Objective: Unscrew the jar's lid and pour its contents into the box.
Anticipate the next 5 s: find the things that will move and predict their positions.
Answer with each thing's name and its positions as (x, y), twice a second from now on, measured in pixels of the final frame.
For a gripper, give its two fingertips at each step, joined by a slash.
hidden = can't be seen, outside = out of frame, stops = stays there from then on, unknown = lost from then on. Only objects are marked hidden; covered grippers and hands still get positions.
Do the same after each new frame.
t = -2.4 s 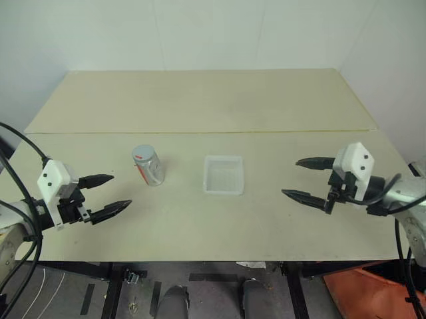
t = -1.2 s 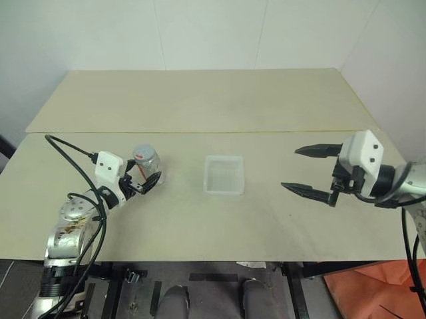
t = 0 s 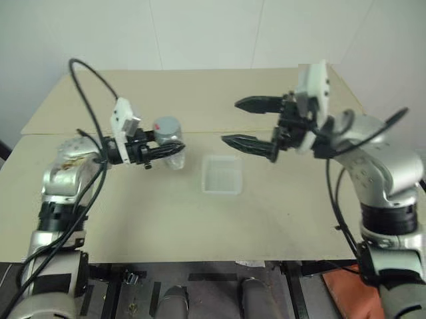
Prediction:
silver jar with red stripe: (171, 145) (207, 153) (212, 154) (211, 156) (208, 154) (209, 152) (207, 149) (203, 150) (206, 149) (204, 148) (201, 148)
grey lid with red mark: (166, 127) (206, 134) (211, 135) (210, 137) (207, 135) (207, 133) (206, 130) (202, 131) (205, 130) (202, 129) (200, 130)
left gripper: (176, 132)/(185, 146) (212, 139)/(221, 157) (217, 140)/(225, 161) (216, 142)/(224, 165) (215, 140)/(222, 161) (215, 138)/(222, 157) (213, 136)/(221, 154) (209, 137)/(217, 155) (212, 136)/(219, 154) (210, 135)/(217, 153) (207, 135)/(215, 153)
right gripper: (234, 104)/(221, 138) (210, 110)/(197, 138) (202, 118)/(197, 144) (196, 125)/(201, 151) (200, 118)/(202, 150) (201, 115)/(191, 143) (208, 115)/(194, 141) (235, 112)/(222, 139) (208, 108)/(191, 135) (207, 107)/(191, 133) (224, 105)/(209, 133)

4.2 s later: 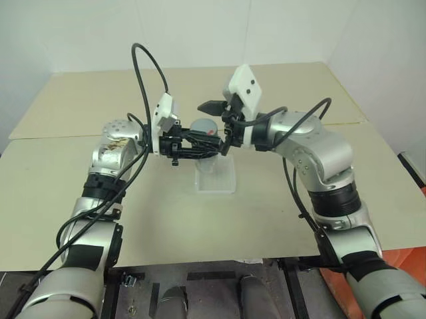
grey lid with red mark: (204, 129) (201, 129) (204, 130) (203, 129) (203, 128) (203, 130) (204, 130) (203, 130) (202, 130) (200, 128) (257, 122)
right gripper: (197, 108)/(180, 133) (214, 106)/(198, 133) (213, 99)/(198, 130) (216, 105)/(201, 134) (220, 112)/(204, 139) (213, 115)/(197, 144) (200, 110)/(182, 136) (204, 112)/(187, 137) (208, 113)/(192, 139) (202, 116)/(190, 136) (253, 115)/(244, 126)

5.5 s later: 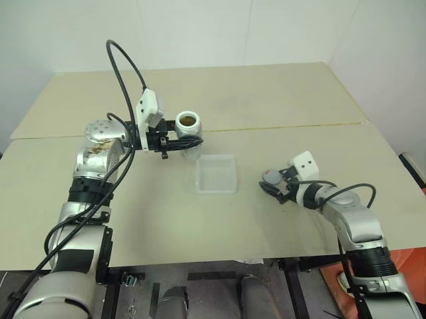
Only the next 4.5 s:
silver jar with red stripe: (190, 136) (207, 94) (226, 127) (219, 115) (200, 116) (210, 108) (227, 128) (205, 120) (184, 142) (182, 150)
grey lid with red mark: (272, 177) (282, 179) (284, 179) (282, 179) (278, 178) (280, 179) (282, 179) (281, 179) (278, 178) (278, 178)
left gripper: (196, 126)/(203, 140) (214, 100)/(222, 90) (235, 132)/(241, 130) (223, 115)/(233, 111) (198, 108)/(212, 117) (215, 111)/(225, 104) (233, 135)/(240, 129) (205, 121)/(214, 110) (177, 133)/(196, 139) (170, 146)/(193, 158)
right gripper: (272, 173)/(259, 183) (275, 155)/(262, 174) (269, 137)/(254, 156) (268, 145)/(253, 163) (272, 141)/(256, 158) (278, 137)/(260, 155) (281, 128)/(263, 146) (279, 130)/(261, 147) (275, 130)/(257, 147) (275, 130)/(257, 147)

